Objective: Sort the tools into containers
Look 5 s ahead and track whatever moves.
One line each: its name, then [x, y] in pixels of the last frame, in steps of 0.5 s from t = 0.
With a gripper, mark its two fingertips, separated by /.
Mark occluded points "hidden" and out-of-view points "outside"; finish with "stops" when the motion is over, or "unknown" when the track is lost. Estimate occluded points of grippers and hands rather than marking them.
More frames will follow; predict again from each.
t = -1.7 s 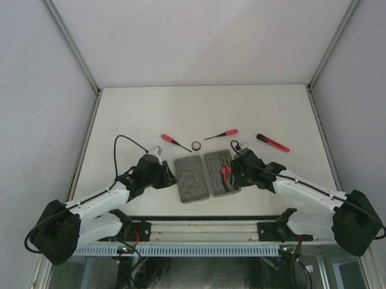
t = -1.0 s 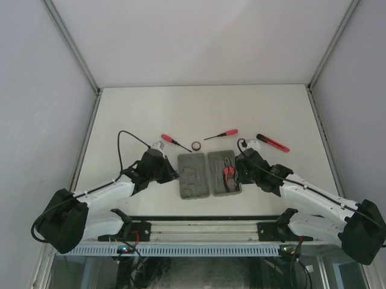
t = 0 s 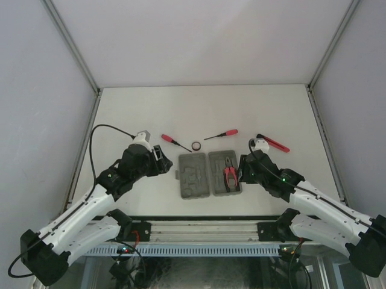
red-handled screwdriver: [175, 142] [175, 142] [175, 142] [175, 142] [175, 142] [175, 142] [175, 142] [175, 142] [174, 142] [173, 138] [177, 128]
robot's left gripper: [159, 165]/[171, 163] [145, 162]/[159, 160] [140, 163]/[155, 162] [134, 161]/[150, 159] [131, 160]/[146, 159] [124, 159]/[140, 157] [124, 160]/[141, 157] [124, 160]/[141, 157] [124, 160]/[141, 157] [123, 160]/[140, 157] [125, 157]/[144, 155]
robot's right gripper: [238, 173]/[247, 173] [245, 178]/[254, 178] [246, 171]/[256, 173] [237, 164]/[246, 164] [206, 146]/[214, 144] [170, 136]/[178, 132] [168, 140]/[176, 136] [170, 145]/[177, 140] [174, 143]/[175, 142] [173, 138]/[174, 137] [176, 128]/[177, 127]

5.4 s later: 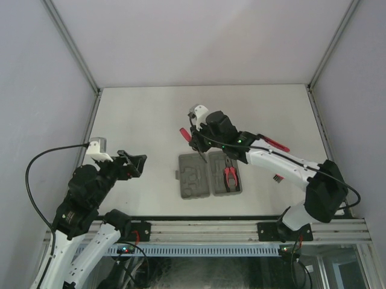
red-handled screwdriver: [192, 143] [192, 160] [188, 161] [184, 161] [182, 164] [178, 166] [177, 167] [177, 167] stops
robot's left gripper: [127, 156]/[145, 155] [149, 150]/[162, 151] [168, 156]/[179, 159] [170, 154]/[181, 157] [171, 154]/[182, 158] [170, 152]/[179, 155] [171, 154]/[176, 155] [172, 154]/[174, 154] stops
robot's right gripper: [190, 143]/[192, 142] [190, 159]/[192, 158] [187, 160]/[188, 159] [182, 160]/[184, 159] [180, 163]/[181, 162] [176, 166]/[177, 165] [175, 167]/[176, 165] [175, 167]/[176, 166] [175, 167]/[176, 166] [176, 172]/[179, 168] [176, 176]/[179, 173]

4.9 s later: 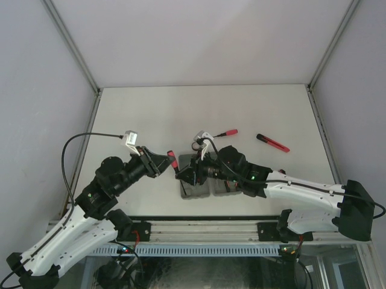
red-handled screwdriver: [177, 170] [177, 171] [177, 171] [177, 171] [177, 171] [182, 170] [196, 170] [202, 170] [203, 174] [205, 175] [215, 172]
robot's left gripper: [172, 157]/[174, 157] [171, 157]/[173, 157] [171, 157]/[173, 157] [172, 158]/[174, 158] [171, 158]/[174, 158] [164, 159]/[174, 160] [155, 158]/[168, 158] [139, 160]/[154, 157] [135, 159]/[150, 156] stops
robot's right gripper: [176, 176]/[179, 173] [176, 175]/[180, 171] [174, 168]/[179, 163] [172, 164]/[176, 161] [173, 163]/[175, 161] [180, 160]/[182, 159] [195, 160]/[198, 159] [201, 161]/[204, 161] [200, 163]/[203, 163] [204, 167]/[207, 167] [216, 163]/[219, 163]

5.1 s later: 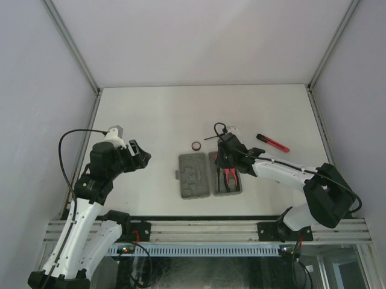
robot's right gripper: [218, 162]/[221, 162] [215, 162]/[218, 162] [213, 162]/[216, 162] [212, 161]/[215, 161] [211, 161]/[216, 161] [211, 155]/[218, 155] [212, 159]/[215, 159] [212, 164]/[214, 164] [212, 164]/[216, 163] [213, 163]/[215, 163] [212, 166]/[214, 166]

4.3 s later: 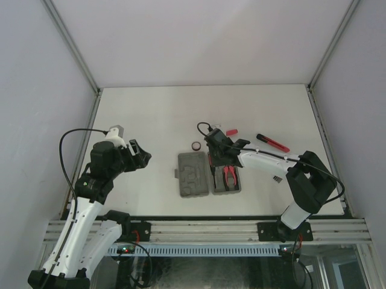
gray tool case: [209, 173] [209, 173] [209, 173] [209, 173] [208, 174] [207, 178] stops
robot's right gripper: [213, 162]/[215, 162] [212, 165]/[214, 165] [212, 167]/[213, 167] [212, 167]/[213, 167] [213, 169]/[213, 169] [213, 169]/[213, 169] [208, 166]/[212, 166] [218, 151]/[225, 150] [225, 141]/[233, 141] [221, 129]/[229, 131] [219, 124]/[226, 123]

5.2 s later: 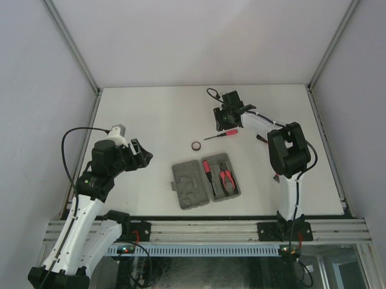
red-handled screwdriver: [223, 134] [223, 134] [224, 135] [226, 138] [228, 139] [227, 139] [227, 139] [227, 139] [228, 138] [234, 137] [238, 132]
robot's right gripper: [219, 128]/[225, 127] [218, 132]/[225, 129] [218, 134]/[224, 131] [219, 135]/[226, 133] [224, 125]/[231, 122] [224, 134]/[233, 129] [223, 134]/[233, 131] [230, 135]/[239, 137] [231, 132]/[236, 134] [235, 134]/[238, 135] [248, 120]/[250, 123]

